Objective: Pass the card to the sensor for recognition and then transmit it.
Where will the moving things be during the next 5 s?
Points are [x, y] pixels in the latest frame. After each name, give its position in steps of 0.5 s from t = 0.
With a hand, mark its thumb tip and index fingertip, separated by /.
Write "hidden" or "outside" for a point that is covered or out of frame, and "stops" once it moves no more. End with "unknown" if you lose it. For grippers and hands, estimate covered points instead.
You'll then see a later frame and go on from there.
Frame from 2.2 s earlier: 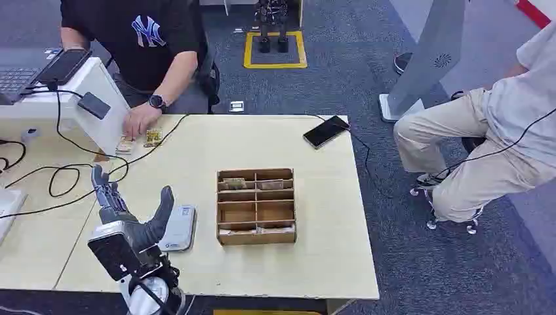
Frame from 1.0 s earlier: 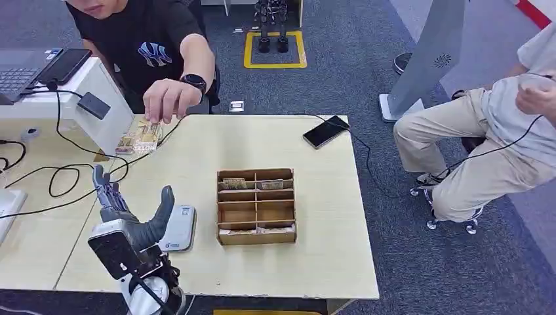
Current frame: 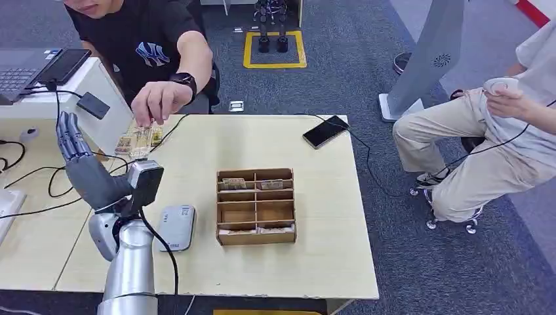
yellow printed card: [141, 142] [118, 142] [109, 141] [125, 143] [116, 162] [100, 184] [109, 199] [134, 209] [159, 218] [180, 225] [184, 224]
gray card reader: [176, 228] [176, 228] [176, 228] [176, 228] [182, 226] [188, 224] [185, 224] [176, 224] [168, 224] stops
gray robot hand: [137, 167]/[72, 115] [117, 151]/[91, 132] [108, 144]/[99, 139] [124, 146]/[117, 141] [119, 164]/[112, 159] [107, 186]/[100, 181] [114, 201]/[108, 196] [134, 212]/[129, 207] [156, 222]/[151, 216] [182, 228]/[178, 220] [186, 228]/[182, 220]
human hand with watch on the right: [137, 120]/[144, 127] [128, 123]/[125, 129] [141, 130]/[144, 136] [176, 152]/[181, 159] [178, 171]/[184, 180] [171, 188]/[179, 201] [167, 194]/[173, 208] [164, 192]/[165, 207] stops
operator's hand with controller: [499, 89]/[486, 95] [499, 91]/[487, 97] [497, 99]/[485, 103] [493, 109]/[482, 116] [499, 127]/[489, 138] [509, 148]/[498, 161] [505, 156]/[494, 169] [493, 155]/[481, 166] [483, 154]/[471, 164] [483, 154]/[471, 164] [512, 117]/[497, 125]

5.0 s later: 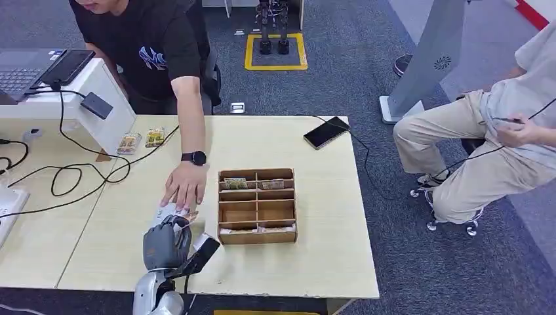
yellow printed card: [184, 224] [168, 200] [157, 151] [157, 134] [158, 133] [158, 132] [155, 135] stops
gray robot hand: [186, 228]/[182, 220] [163, 207]/[157, 198] [155, 157]/[145, 150] [161, 140]/[144, 130] [172, 138]/[138, 120] [184, 135]/[132, 111] [206, 189]/[173, 135] [231, 235]/[219, 161] [258, 250]/[253, 182] [250, 249]/[246, 185] [236, 242]/[235, 183]
human hand with watch on the right: [167, 191]/[162, 206] [168, 189]/[166, 203] [167, 158]/[170, 179] [161, 118]/[168, 147] [157, 121]/[163, 140] [154, 124]/[158, 133] [148, 131]/[153, 139] [143, 137]/[151, 145] [142, 140]/[153, 144] [139, 124]/[147, 137] [139, 121]/[147, 136]
human hand on the left: outside outside outside outside outside outside outside outside outside [66, 28]/[44, 19] [70, 40]/[48, 31]
operator's hand with controller: [512, 117]/[497, 125] [520, 67]/[503, 75] [502, 53]/[479, 65] [496, 56]/[475, 69] [519, 60]/[501, 75] [542, 64]/[527, 81] [548, 62]/[536, 81] [544, 65]/[534, 81] [533, 76]/[526, 84] [531, 79]/[521, 85] [530, 81]/[518, 87]

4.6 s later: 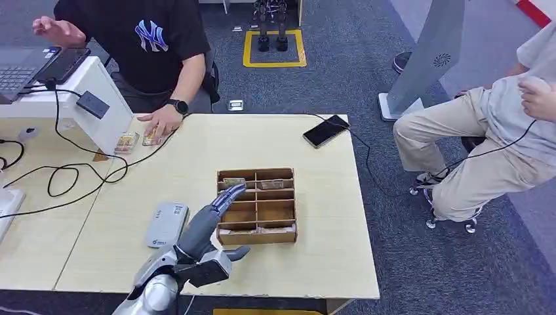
gray robot hand: [248, 249]/[245, 186] [233, 240]/[232, 183] [235, 234]/[224, 174] [237, 229]/[216, 165] [239, 223]/[208, 156] [236, 222]/[198, 150] [245, 251]/[223, 164] [288, 272]/[293, 193] [280, 251]/[294, 198] [274, 244]/[292, 196] [265, 235]/[287, 193]
human hand with watch on the right: [138, 119]/[146, 136] [139, 122]/[147, 137] [139, 121]/[147, 137] [140, 121]/[147, 137] [140, 120]/[148, 137] [148, 121]/[152, 132] [151, 124]/[152, 132] [151, 124]/[153, 133] [151, 124]/[153, 133] [146, 123]/[150, 133] [144, 123]/[149, 133]
human hand on the left: [66, 28]/[44, 19] [70, 43]/[49, 34] [80, 38]/[64, 36] [89, 34]/[80, 39] [99, 30]/[96, 41] [121, 71]/[122, 82] [129, 89]/[134, 99] stops
operator's hand with controller: [531, 79]/[520, 85] [530, 82]/[518, 88] outside outside outside [553, 54]/[546, 71] [552, 50]/[542, 67] [539, 56]/[528, 64] [527, 64]/[516, 73] [520, 69]/[509, 79] [514, 74]/[503, 85]

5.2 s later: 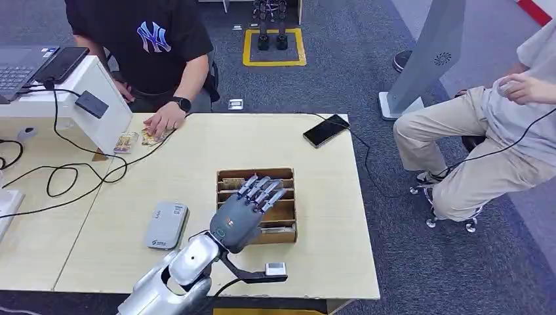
gray robot hand: [261, 231]/[284, 191] [254, 228]/[276, 190] [258, 235]/[280, 194] [268, 253]/[286, 204] [271, 270]/[291, 218] [258, 254]/[279, 206] [249, 241]/[269, 196] [246, 235]/[265, 192] [256, 243]/[279, 200] [262, 248]/[288, 204] [264, 243]/[291, 200]
operator's hand with controller: [512, 77]/[501, 88] [514, 78]/[506, 90] [541, 60]/[531, 68] [548, 59]/[539, 68] [537, 65]/[528, 75] [530, 70]/[521, 80] [528, 73]/[519, 83] [540, 63]/[529, 72] [541, 60]/[531, 69] [536, 61]/[526, 71] [529, 64]/[520, 75]

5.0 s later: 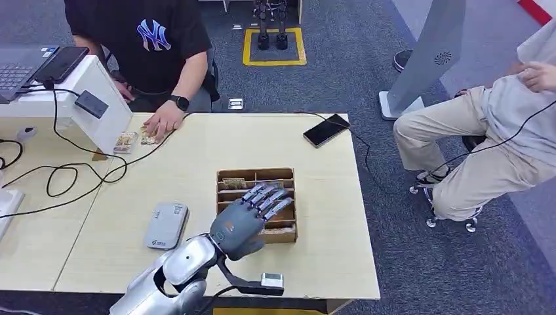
gray robot hand: [264, 243]/[291, 200] [263, 238]/[288, 197] [261, 237]/[288, 195] [260, 234]/[284, 192] [257, 232]/[280, 191] [254, 229]/[275, 190] [252, 227]/[270, 187] [249, 226]/[265, 183] [245, 224]/[260, 184] [242, 223]/[252, 189] [239, 222]/[245, 195]
human hand with watch on the right: [144, 124]/[149, 134] [140, 131]/[142, 139] [140, 123]/[142, 135] [139, 116]/[149, 131] [160, 132]/[174, 142] [195, 162]/[211, 163] [217, 180]/[233, 176] [220, 180]/[235, 174] [225, 179]/[238, 172] stops
operator's hand with controller: [529, 64]/[520, 75] [529, 69]/[520, 79] [529, 74]/[520, 84] [525, 80]/[514, 90] [521, 86]/[509, 95] [517, 90]/[505, 100] [515, 93]/[502, 103] [524, 91]/[511, 100] [535, 89]/[522, 97] [533, 93]/[519, 102] [530, 97]/[517, 106]

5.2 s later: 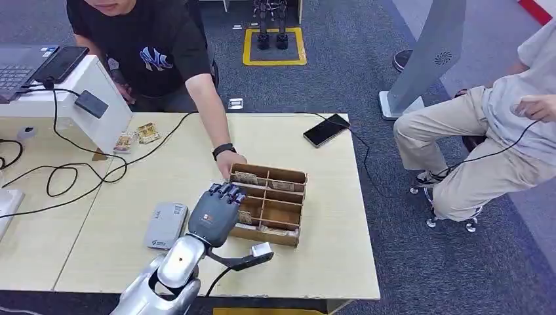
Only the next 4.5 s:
gray robot hand: [237, 222]/[242, 197] [237, 222]/[246, 192] [237, 221]/[249, 187] [236, 221]/[252, 182] [239, 226]/[257, 185] [241, 230]/[258, 194] [242, 237]/[258, 199] [240, 235]/[253, 193] [238, 227]/[244, 181] [237, 222]/[239, 178]
human hand with watch on the right: [226, 178]/[240, 171] [226, 177]/[240, 171] [226, 176]/[241, 170] [227, 175]/[242, 169] [224, 175]/[240, 168] [193, 184]/[224, 186] [182, 204]/[215, 204] [200, 198]/[224, 193] [218, 173]/[239, 167] [224, 172]/[240, 166]
operator's hand with controller: [529, 98]/[516, 108] [530, 95]/[517, 104] [531, 92]/[518, 101] [533, 89]/[520, 97] [533, 88]/[520, 96] [522, 93]/[510, 101] [512, 97]/[499, 105] [513, 95]/[500, 102] [518, 91]/[505, 98] [513, 96]/[500, 104]

